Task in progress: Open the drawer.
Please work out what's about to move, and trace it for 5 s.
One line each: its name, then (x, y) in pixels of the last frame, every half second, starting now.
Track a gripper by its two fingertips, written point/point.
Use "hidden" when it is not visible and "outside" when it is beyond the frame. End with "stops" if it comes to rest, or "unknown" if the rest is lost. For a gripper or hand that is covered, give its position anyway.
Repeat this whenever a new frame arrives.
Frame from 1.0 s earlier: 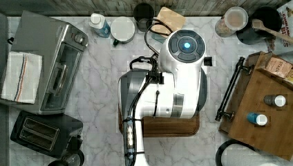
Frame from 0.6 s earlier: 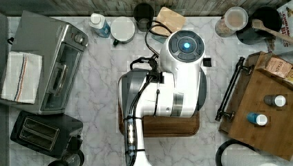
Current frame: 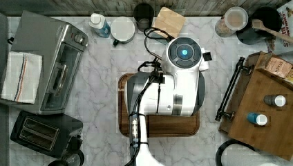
gripper: (181, 78)/(162, 65) (206, 78)/(186, 68) (237, 83)/(218, 72) (244, 84)/(225, 73) (240, 86)/(221, 75) (241, 91)/(223, 82) (240, 90)/(222, 80) (236, 85)/(218, 77) (231, 90)/(214, 82) (228, 95)/(212, 87) (229, 93)/(212, 85)

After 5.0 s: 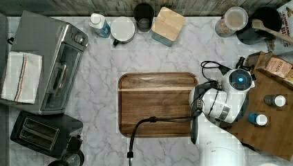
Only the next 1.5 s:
wooden drawer with black handle: (263, 102) (261, 101) (250, 97) (235, 91)
gripper: (229, 93)/(212, 85) (228, 91)/(211, 83) (218, 87)/(203, 77) (201, 78)/(186, 68)

